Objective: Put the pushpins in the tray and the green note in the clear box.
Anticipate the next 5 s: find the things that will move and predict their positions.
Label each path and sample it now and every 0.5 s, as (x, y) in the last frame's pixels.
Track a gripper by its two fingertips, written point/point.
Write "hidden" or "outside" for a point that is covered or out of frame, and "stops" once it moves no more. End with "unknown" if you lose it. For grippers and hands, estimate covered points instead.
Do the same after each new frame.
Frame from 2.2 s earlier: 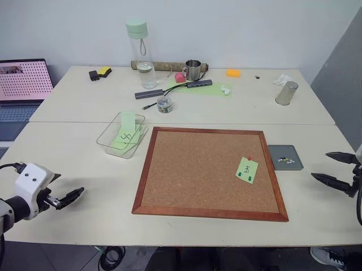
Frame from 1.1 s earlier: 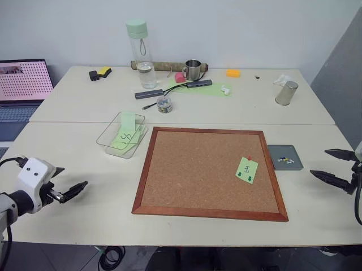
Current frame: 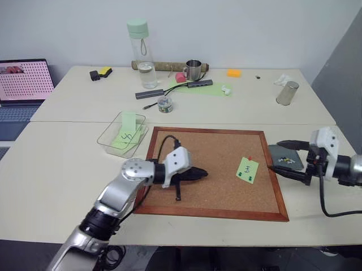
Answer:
red pushpin: (249, 159) (249, 159) (249, 159) (250, 157) (254, 151) (268, 148) (284, 150) (283, 150) hidden hidden hidden
left gripper: (208, 174)/(207, 172) (215, 173)/(213, 171) stops
right gripper: (267, 167)/(277, 143) (252, 163)/(260, 146) (245, 160)/(251, 152) (247, 157)/(249, 154) (251, 151)/(253, 148) (266, 149)/(268, 146) (280, 151)/(287, 146) (262, 169)/(273, 154) (248, 180)/(254, 166) (246, 178)/(248, 173) (246, 171)/(248, 169)

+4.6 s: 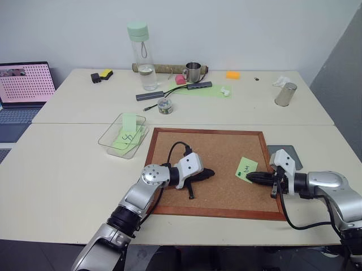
green pushpin: (240, 174) (240, 174) (240, 174) (240, 174) (240, 174) (240, 174) (240, 174) (240, 170) (239, 162) (234, 160) (228, 159)
green paper note: (247, 170) (246, 168) (246, 168) (245, 169) (245, 169) (245, 169) (245, 169) (245, 164) (245, 154) (239, 150) (233, 146)
left gripper: (215, 174)/(214, 172) (215, 174)/(214, 172) (215, 174)/(214, 172) (215, 174)/(214, 172) (215, 174)/(214, 172) (215, 174)/(214, 172) (215, 174)/(214, 172) (215, 174)/(214, 172) (215, 168)/(213, 166) (225, 157)/(223, 155) (235, 146)/(233, 144)
right gripper: (245, 177)/(247, 174) (246, 170)/(248, 168) (266, 160)/(269, 158) (281, 152)/(290, 148) (262, 163)/(270, 155) (242, 173)/(250, 161) (236, 176)/(240, 168) (236, 170)/(238, 168) (237, 163)/(238, 160) (231, 161)/(232, 159) (226, 160)/(227, 158)

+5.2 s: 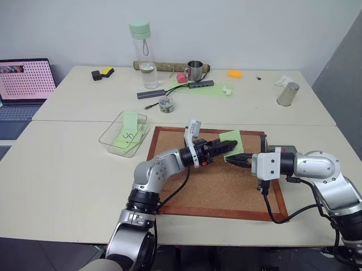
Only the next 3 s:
green pushpin: (226, 159) (239, 152) (252, 145) (274, 148) (280, 159) (281, 161) (286, 163)
green paper note: (231, 145) (226, 147) (220, 148) (216, 148) (214, 148) (186, 138) (120, 110)
left gripper: (238, 143)/(236, 142) (231, 144)/(230, 143) (225, 145)/(224, 144) (221, 145)/(220, 144) (219, 145)/(218, 143) (190, 134)/(189, 133) (124, 106)/(123, 104)
right gripper: (225, 160)/(225, 158) (237, 152)/(238, 150) (250, 145)/(252, 143) (272, 147)/(275, 145) (273, 154)/(281, 148) (253, 146)/(267, 124) (223, 148)/(228, 118)

